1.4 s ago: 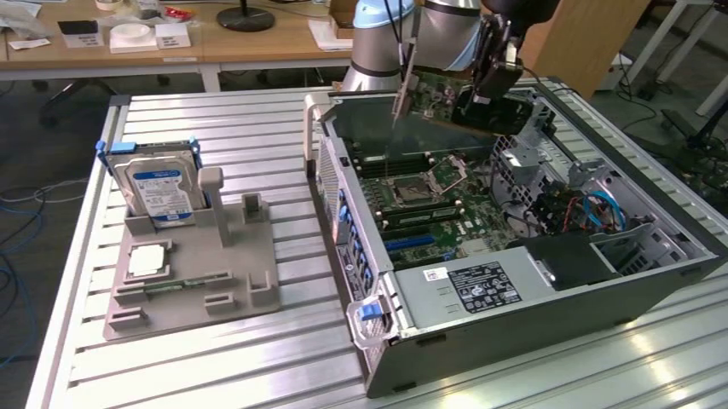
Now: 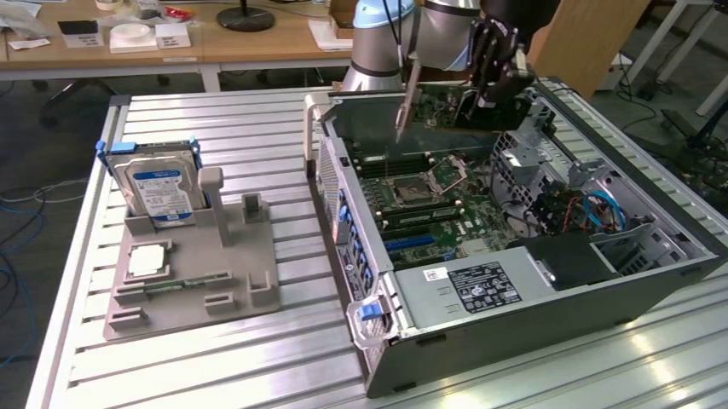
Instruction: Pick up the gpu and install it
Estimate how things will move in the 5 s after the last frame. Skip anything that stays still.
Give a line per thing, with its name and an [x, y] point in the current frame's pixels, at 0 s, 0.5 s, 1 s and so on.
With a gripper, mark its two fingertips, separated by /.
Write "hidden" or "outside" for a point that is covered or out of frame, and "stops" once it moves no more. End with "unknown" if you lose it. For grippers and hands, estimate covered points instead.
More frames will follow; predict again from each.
graphics card: [463, 108] [463, 109] [463, 110] [463, 111] [463, 112] [463, 113] [462, 116] [461, 118] [460, 121] [459, 124] [458, 127]
gripper: [470, 109]/[474, 118] [470, 109]/[475, 118] [470, 112]/[475, 121] [468, 114]/[474, 123] [467, 114]/[474, 123] [467, 114]/[474, 123] [467, 115]/[474, 123] [466, 117]/[473, 125] [465, 122]/[471, 131] stops

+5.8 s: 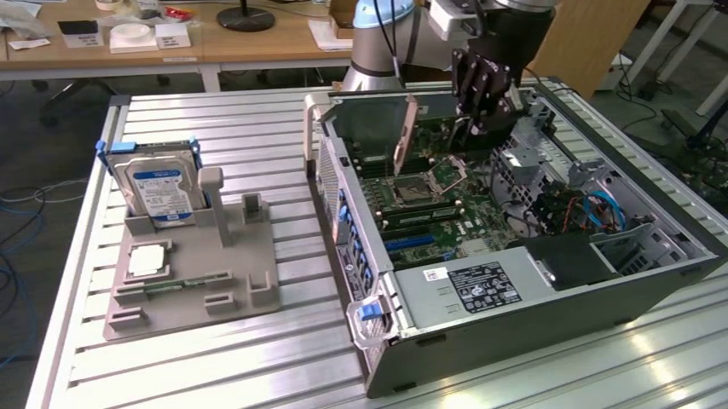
graphics card: [456, 133] [454, 139] [451, 144] [450, 149] [450, 154] [449, 158] [448, 162] [445, 166] [443, 169] [441, 173] [439, 178]
gripper: [460, 133]/[467, 142] [459, 141]/[466, 150] [456, 145]/[462, 154] [457, 150]/[463, 159] [458, 154]/[464, 164] [458, 158]/[463, 167] [456, 161]/[461, 171] [453, 165]/[458, 175] [450, 169]/[455, 179] [448, 173]/[453, 183] [443, 177]/[448, 187]

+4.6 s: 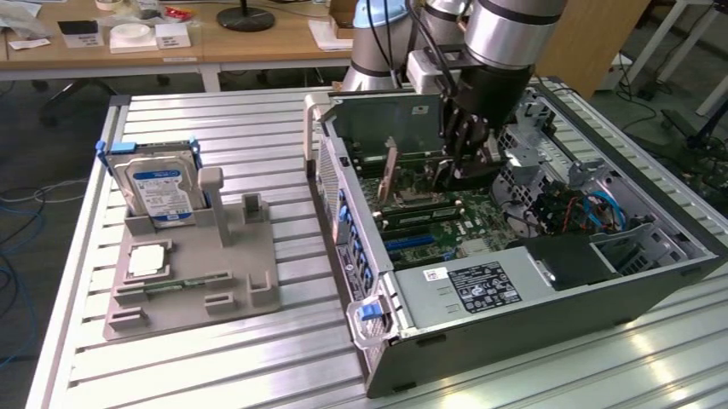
graphics card: [440, 174] [438, 179] [436, 184] [434, 189] [433, 192] [432, 194] [431, 197] stops
gripper: [447, 174]/[452, 184] [443, 178]/[448, 188] [444, 186]/[449, 196] [442, 190]/[447, 201] [440, 195]/[445, 206] [439, 199]/[444, 209] stops

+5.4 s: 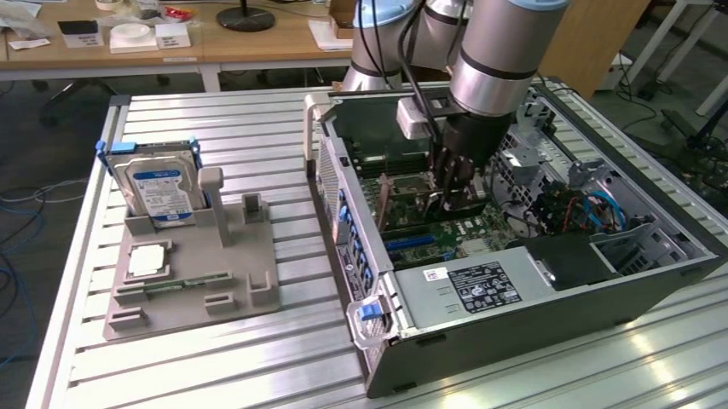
graphics card: [429, 203] [427, 205] [426, 206] [424, 208] [421, 210] [419, 212] [417, 214] stops
gripper: [437, 205]/[442, 215] [437, 206]/[442, 216] [435, 207]/[439, 217] [432, 207]/[436, 217] [428, 210]/[433, 220] [426, 213]/[431, 223] [424, 214]/[429, 224] [423, 217]/[428, 227] stops

